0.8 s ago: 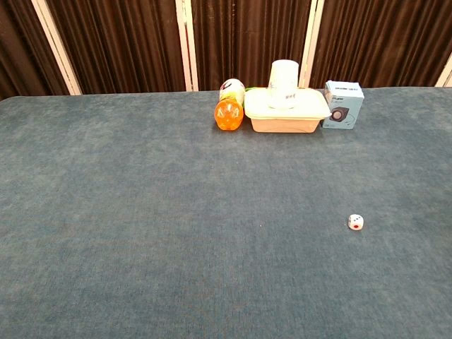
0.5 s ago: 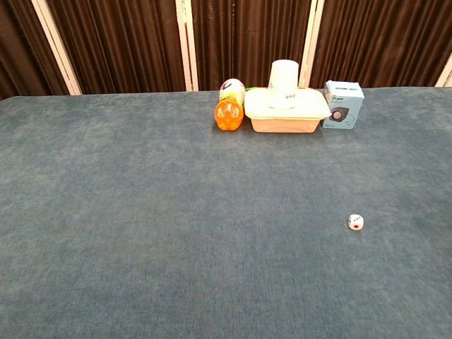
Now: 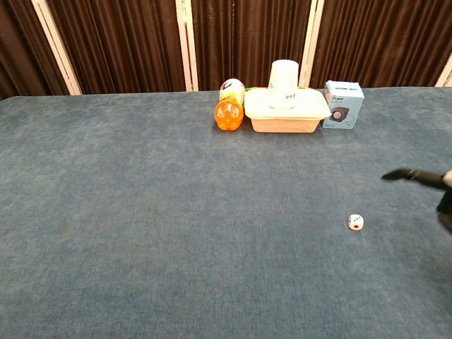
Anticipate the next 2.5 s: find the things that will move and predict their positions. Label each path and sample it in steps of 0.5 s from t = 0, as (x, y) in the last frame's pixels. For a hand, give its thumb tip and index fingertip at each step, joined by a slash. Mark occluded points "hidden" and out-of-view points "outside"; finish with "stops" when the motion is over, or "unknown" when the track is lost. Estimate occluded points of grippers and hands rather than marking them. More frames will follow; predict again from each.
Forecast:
robot hand: (439, 215)/(382, 177) (410, 240)/(355, 206) (409, 249)/(356, 215) (409, 259)/(354, 224) (408, 266)/(348, 231) outside

